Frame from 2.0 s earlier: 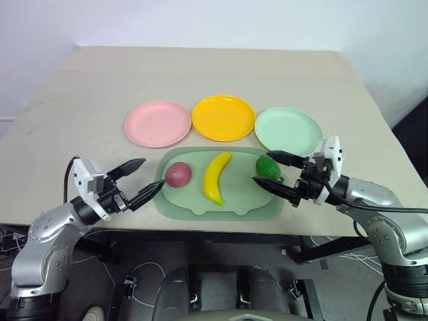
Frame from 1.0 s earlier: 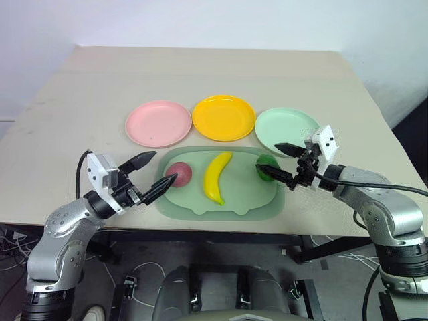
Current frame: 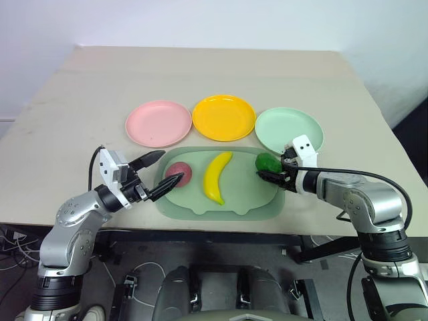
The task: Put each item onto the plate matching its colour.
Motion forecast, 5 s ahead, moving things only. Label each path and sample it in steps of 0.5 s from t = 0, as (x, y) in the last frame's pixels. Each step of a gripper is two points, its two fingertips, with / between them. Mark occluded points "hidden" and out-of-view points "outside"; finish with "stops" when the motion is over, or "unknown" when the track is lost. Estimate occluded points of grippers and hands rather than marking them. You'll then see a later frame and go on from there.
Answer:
green lime: (268, 165) (283, 141) (292, 126) (299, 128) stops
yellow banana: (215, 177) (213, 177) (211, 177) (212, 177) (213, 177) (213, 177) (213, 177) (213, 177) (215, 174) (216, 167) (208, 159)
right gripper: (275, 158)/(256, 173) (288, 134)/(271, 147) (298, 120)/(280, 131) (305, 128)/(281, 135) (246, 159)/(227, 168) (223, 173)/(202, 182) (218, 176)/(196, 189) (219, 177)/(200, 190) (220, 178)/(205, 188) (221, 178)/(209, 187) (217, 174)/(205, 183)

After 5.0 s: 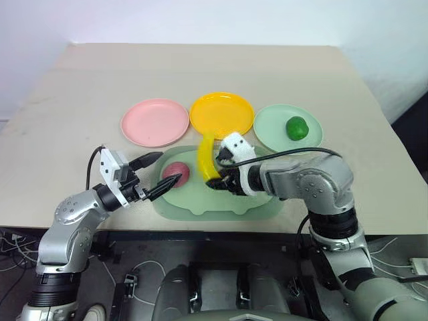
yellow banana: (208, 159) (208, 138) (213, 123) (215, 118) (215, 118) (215, 118) (215, 118) (215, 118) (217, 118) stops
reddish-purple round fruit: (177, 175) (175, 175) (173, 175) (172, 175) (172, 175) (172, 175) (172, 175) (172, 172) (148, 131) (141, 122) (141, 129)
left gripper: (163, 153)/(182, 175) (161, 155)/(180, 175) (158, 155)/(178, 176) (156, 156)/(177, 177) (159, 155)/(182, 173) (160, 159)/(182, 175) (173, 160)/(190, 177) (177, 158)/(190, 173) (148, 118)/(166, 125) (134, 109)/(156, 112) (131, 115)/(156, 117)
right gripper: (217, 174)/(205, 183) (216, 147)/(203, 156) (219, 125)/(205, 133) (218, 106)/(199, 115) (224, 120)/(205, 136) (237, 124)/(217, 138) (243, 125)/(223, 138) (251, 121)/(230, 133) (252, 120)/(230, 131) (251, 121)/(229, 133) (250, 125)/(229, 136)

